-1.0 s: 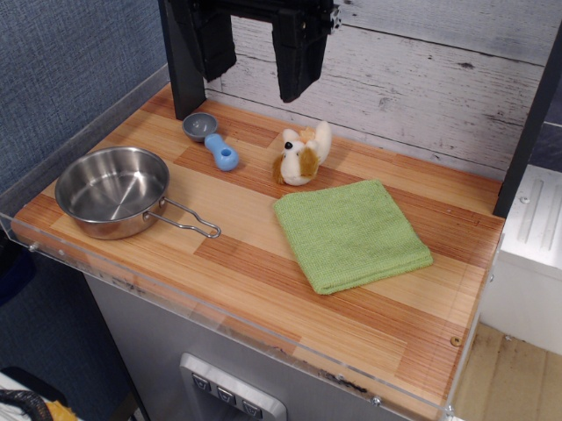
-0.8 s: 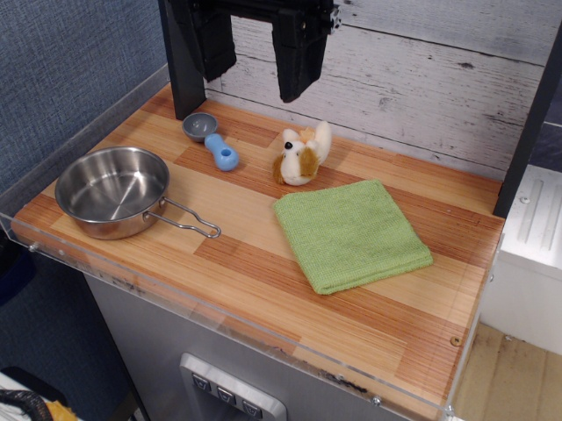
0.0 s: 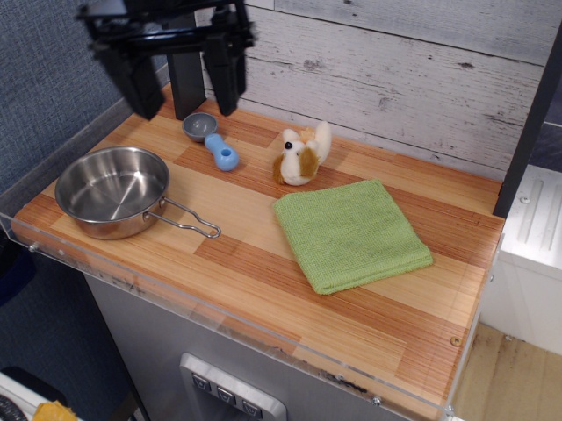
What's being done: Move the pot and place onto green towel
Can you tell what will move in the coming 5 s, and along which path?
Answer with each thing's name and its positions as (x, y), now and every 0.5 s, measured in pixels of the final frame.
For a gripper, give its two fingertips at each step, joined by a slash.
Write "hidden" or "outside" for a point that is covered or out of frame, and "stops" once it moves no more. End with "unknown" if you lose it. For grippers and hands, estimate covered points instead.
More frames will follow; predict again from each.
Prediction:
steel pot with wire handle: (117, 193) (117, 193) (117, 193) (117, 193) (117, 193) (115, 194) (104, 202) (96, 194) (105, 112) (205, 76) (297, 125)
black robot gripper: (150, 117)/(228, 114) (124, 134)/(202, 123) (100, 158)/(171, 152) (93, 169)/(162, 163) (126, 201)/(190, 190) (142, 207)/(179, 203) (149, 207)/(161, 207) (142, 197)/(155, 198) (158, 121)/(173, 122) (262, 82)/(278, 84) (354, 135)/(371, 138)

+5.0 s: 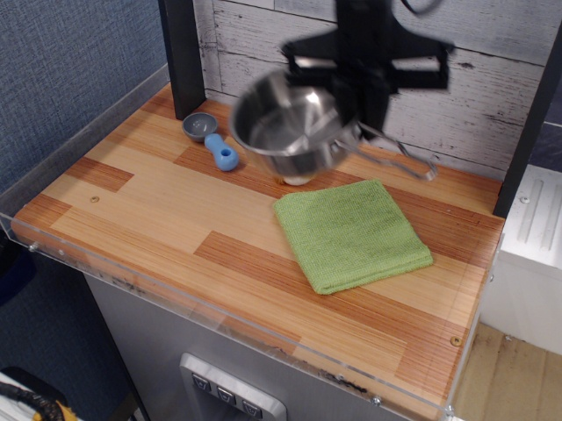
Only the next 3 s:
steel pot with wire handle: (297, 125) (331, 171) (351, 210) (352, 217) stops
black robot gripper: (354, 135)/(371, 138) (380, 190)/(396, 194) (396, 234)/(410, 239) (390, 242)/(408, 247) (371, 245)/(409, 253) (360, 207)/(417, 218) (349, 170)/(425, 183)

